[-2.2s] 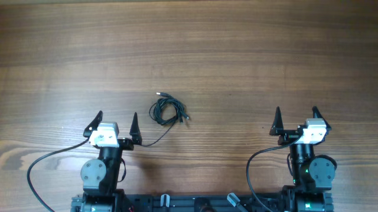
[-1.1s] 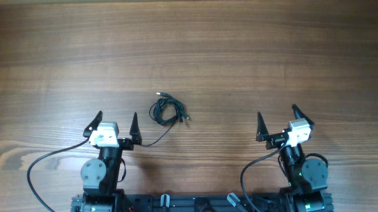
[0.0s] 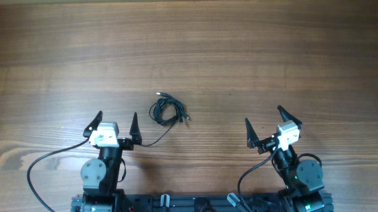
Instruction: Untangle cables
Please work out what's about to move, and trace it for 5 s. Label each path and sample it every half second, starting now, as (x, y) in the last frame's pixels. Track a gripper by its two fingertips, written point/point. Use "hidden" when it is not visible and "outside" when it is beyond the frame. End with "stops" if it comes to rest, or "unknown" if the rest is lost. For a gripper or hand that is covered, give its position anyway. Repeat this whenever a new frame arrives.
tangled black cable bundle: (168, 113) (168, 113) (168, 113) (168, 113) (168, 113) (168, 113) (168, 113) (168, 113) (168, 113) (168, 113) (176, 115)
robot's left gripper: (102, 112)/(134, 114) (102, 112)/(134, 114) (108, 110)/(140, 114) (105, 103)/(139, 116) (88, 107)/(125, 120) (95, 123)/(133, 149) (70, 95)/(103, 96) (119, 74)/(147, 63) (146, 112)/(162, 104) (161, 91)/(174, 101) (171, 99)/(174, 104)
robot's right gripper: (247, 119)/(278, 107) (250, 118)/(281, 105) (270, 113)/(263, 109) stops

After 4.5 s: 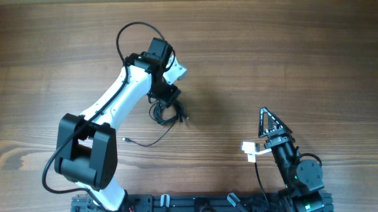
tangled black cable bundle: (168, 113) (176, 115) (177, 112) (181, 109) (181, 108) (181, 107) (180, 106) (179, 101) (178, 86) (177, 88) (176, 90)
robot's left gripper: (161, 91)/(174, 101) (171, 99)/(174, 104) (170, 98)/(191, 107) (174, 103)/(174, 103) (160, 94)/(176, 95) (159, 101)/(167, 99) (163, 105)/(170, 104) (167, 101)/(167, 101) (161, 85)/(161, 85) (161, 82)/(161, 82) (160, 81)/(160, 81)

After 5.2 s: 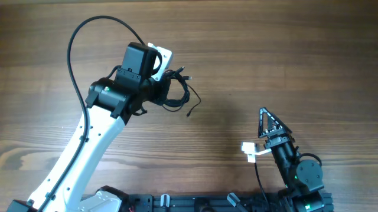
tangled black cable bundle: (176, 91) (179, 90) (182, 88) (167, 76) (166, 78) (169, 83) (174, 85) (181, 83) (181, 78) (171, 71) (158, 70)
robot's left gripper: (161, 81)/(161, 81) (165, 84)/(165, 84) (166, 82)/(166, 82) (163, 75)/(163, 75) (153, 75)/(153, 75) (153, 76)/(153, 76) (164, 81)/(164, 81) (156, 72)/(156, 72) (177, 73)/(177, 73) (151, 64)/(151, 64) (150, 68)/(150, 68)
robot's right gripper: (269, 114)/(262, 109) (234, 133)/(230, 140) (232, 130)/(247, 118) (211, 108)/(226, 75) (208, 168)/(197, 131) (231, 60)/(254, 60) (183, 69)/(190, 65) (180, 71)/(180, 71) (179, 74)/(191, 76) (189, 70)/(198, 92) (185, 69)/(190, 95)

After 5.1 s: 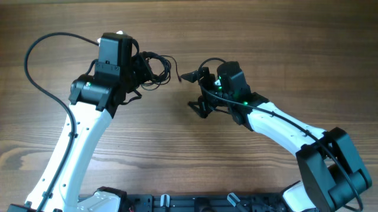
tangled black cable bundle: (155, 70) (164, 78) (180, 76) (181, 78) (175, 77) (172, 79) (169, 81) (165, 78) (168, 79) (193, 89) (202, 90)
robot's left gripper: (144, 66)/(144, 66) (152, 73)/(152, 73) (166, 72)/(166, 72) (174, 73)/(174, 73) (161, 76)/(161, 75) (165, 82)/(165, 82) (157, 85)/(157, 85) (149, 81)/(149, 81) (162, 74)/(162, 74) (186, 83)/(186, 83) (181, 78)/(195, 83)
robot's right gripper: (182, 76)/(189, 102) (189, 65)/(189, 86) (200, 51)/(200, 51) (177, 75)/(198, 74) (176, 94)/(201, 99) (227, 85)/(250, 100) (190, 84)/(214, 92) (239, 94)/(261, 110) (212, 70)/(230, 73) (200, 83)/(211, 79) (205, 81)/(206, 81)

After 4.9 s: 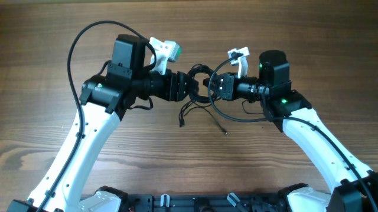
tangled black cable bundle: (201, 90) (204, 91) (178, 70) (167, 59) (167, 68) (161, 87) (161, 87) (161, 87) (161, 87) (162, 84) (157, 65)
robot's left gripper: (182, 79)/(197, 84) (196, 85)/(196, 86) (166, 66)/(166, 65) (159, 62)/(159, 62) (159, 63)/(161, 60) (139, 85)/(144, 72) (147, 102)/(153, 88) (149, 102)/(155, 91) (152, 98)/(155, 92) (155, 95)/(155, 95) (142, 65)/(142, 65)
robot's right gripper: (205, 82)/(206, 81) (205, 82)/(205, 82) (192, 89)/(208, 89) (180, 107)/(196, 110) (201, 102)/(225, 105) (178, 106)/(198, 98) (179, 103)/(201, 95) (181, 105)/(203, 98) (182, 106)/(203, 99) (182, 107)/(204, 100) (173, 103)/(192, 90)

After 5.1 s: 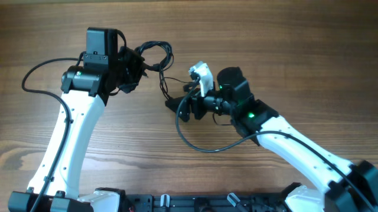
tangled black cable bundle: (157, 61) (164, 68) (187, 59) (188, 63) (205, 72) (209, 71) (208, 75) (214, 83) (214, 79) (209, 69) (198, 61)
robot's left gripper: (145, 65)/(145, 65) (151, 70)/(151, 69) (172, 59)/(173, 59) (161, 65)/(161, 65) (204, 72)/(204, 72) (222, 81)/(222, 81) (191, 62)/(192, 62) (204, 80)/(204, 80) (189, 62)/(210, 65) (200, 59)/(200, 59) (192, 59)/(192, 59)
robot's right gripper: (167, 102)/(183, 88) (176, 100)/(176, 100) (180, 102)/(190, 93) (182, 98)/(182, 98) (210, 85)/(210, 85) (205, 70)/(207, 70) (229, 66)/(239, 63) (223, 89)/(222, 73) (221, 70)/(221, 70) (219, 71)/(225, 70) (213, 69)/(220, 67)

